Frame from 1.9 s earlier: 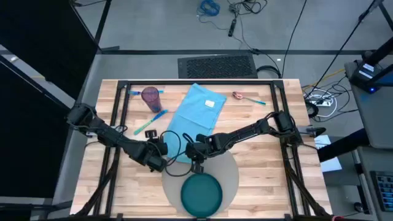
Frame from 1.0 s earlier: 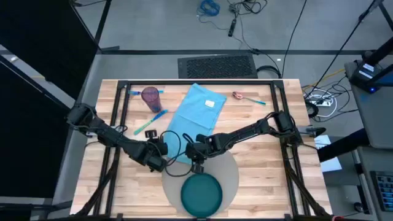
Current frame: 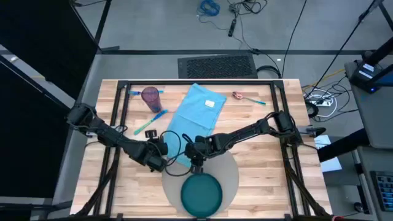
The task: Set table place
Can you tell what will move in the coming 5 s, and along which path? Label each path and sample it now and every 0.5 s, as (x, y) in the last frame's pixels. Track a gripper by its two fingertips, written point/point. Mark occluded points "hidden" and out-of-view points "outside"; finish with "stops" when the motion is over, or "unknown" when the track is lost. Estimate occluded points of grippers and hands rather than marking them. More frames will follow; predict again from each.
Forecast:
left gripper: (163, 147)/(165, 149) (164, 147)/(165, 149) (164, 147)/(165, 149) (164, 147)/(165, 149) (164, 147)/(165, 149) (164, 148)/(165, 149) (165, 149)/(166, 150) (165, 148)/(165, 153) (165, 146)/(163, 155) (165, 145)/(162, 158) (165, 145)/(161, 161)
right gripper: (193, 153)/(196, 164) (192, 155)/(195, 166) (193, 155)/(196, 166) (193, 155)/(196, 166) (193, 155)/(196, 166) (195, 156)/(197, 165) (197, 158)/(199, 164) (199, 158)/(200, 164) (201, 159)/(202, 163) stops

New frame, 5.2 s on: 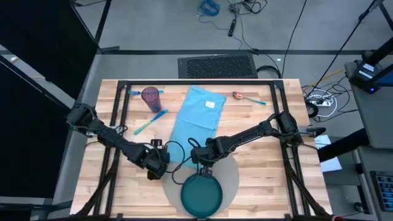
left gripper: (165, 146)/(161, 162) (168, 147)/(163, 163) (169, 147)/(166, 163) (170, 145)/(167, 161) (170, 144)/(168, 160) (170, 144)/(168, 160) (169, 142)/(168, 158) (168, 139)/(169, 154) stops

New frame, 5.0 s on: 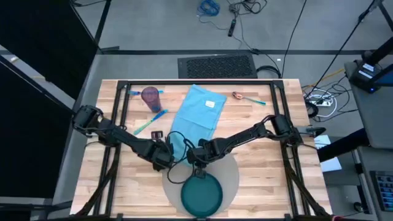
left gripper: (168, 138)/(170, 153) (171, 140)/(173, 149) (173, 141)/(174, 142) (172, 142)/(173, 144) (172, 143)/(173, 145) (171, 144)/(173, 145) (171, 144)/(173, 145) (172, 143)/(173, 145) (174, 141)/(175, 142) (176, 134)/(178, 136) (177, 130)/(178, 132)
right gripper: (197, 159)/(198, 161) (201, 152)/(203, 155) (203, 149)/(204, 151) (198, 157)/(200, 159) (197, 160)/(198, 162) (196, 163)/(197, 165) (195, 163)/(196, 165) (196, 160)/(198, 163) (198, 155)/(199, 158) (204, 145)/(206, 148) (209, 140)/(210, 142)

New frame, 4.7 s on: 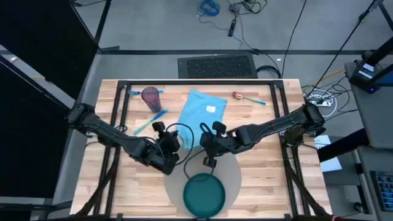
light blue cloth napkin: (201, 120) (201, 122) (201, 124) (201, 130) stops
left gripper: (177, 131)/(178, 133) (177, 129)/(178, 131) (177, 127)/(179, 129) (175, 132)/(176, 134) (178, 128)/(180, 130) (182, 121)/(183, 123) (184, 115)/(185, 117) (185, 113)/(186, 115) (185, 113)/(186, 115) (184, 109)/(186, 116) (184, 115)/(185, 126)
right gripper: (207, 142)/(208, 144) (211, 139)/(212, 141) (214, 136)/(215, 138) (217, 139)/(218, 141) (218, 131)/(219, 132) (218, 121)/(219, 123) (219, 115)/(220, 117) (220, 112)/(221, 114) (220, 111)/(221, 114) (220, 109)/(222, 115) (219, 114)/(222, 124)

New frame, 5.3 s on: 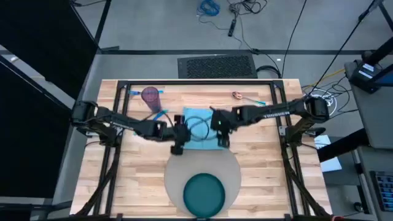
light blue cloth napkin: (203, 129) (203, 129) (203, 129) (203, 129) (204, 129) (204, 129) (203, 126) (201, 119) (200, 114) (199, 110) (199, 110)
left gripper: (184, 123)/(184, 135) (182, 137)/(181, 150) (186, 139)/(184, 152) (187, 141)/(185, 150) (186, 142)/(185, 149) (186, 143)/(186, 147) (185, 133)/(185, 135) (184, 114)/(184, 116) (184, 104)/(185, 106) (183, 101)/(184, 103) (184, 105)/(184, 107)
right gripper: (218, 122)/(221, 133) (220, 136)/(223, 149) (222, 139)/(225, 150) (220, 142)/(222, 150) (220, 144)/(221, 150) (219, 146)/(220, 149) (219, 137)/(220, 139) (218, 116)/(218, 118) (214, 104)/(215, 106) stops

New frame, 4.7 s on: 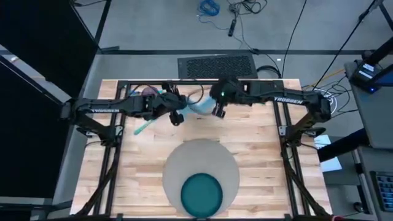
light blue cloth napkin: (198, 106) (199, 113) (201, 125) (205, 130) (204, 133) (201, 134) (199, 134) (196, 135) (200, 136) (202, 137) (201, 139)
left gripper: (184, 99)/(184, 101) (184, 109)/(184, 110) (187, 133)/(187, 134) (190, 140)/(190, 142) (191, 142)/(191, 144) (191, 142)/(191, 144) (191, 143)/(191, 145) (192, 144)/(192, 146) (188, 141)/(186, 151) (185, 141)/(182, 154) (184, 140)/(181, 153)
right gripper: (212, 98)/(213, 99) (214, 107)/(215, 109) (218, 128)/(219, 130) (218, 138)/(219, 140) (215, 139)/(215, 141) (211, 138)/(211, 140) (206, 138)/(207, 140) (202, 138)/(203, 140) (204, 128)/(207, 137) (212, 122)/(215, 133) (216, 121)/(219, 133)

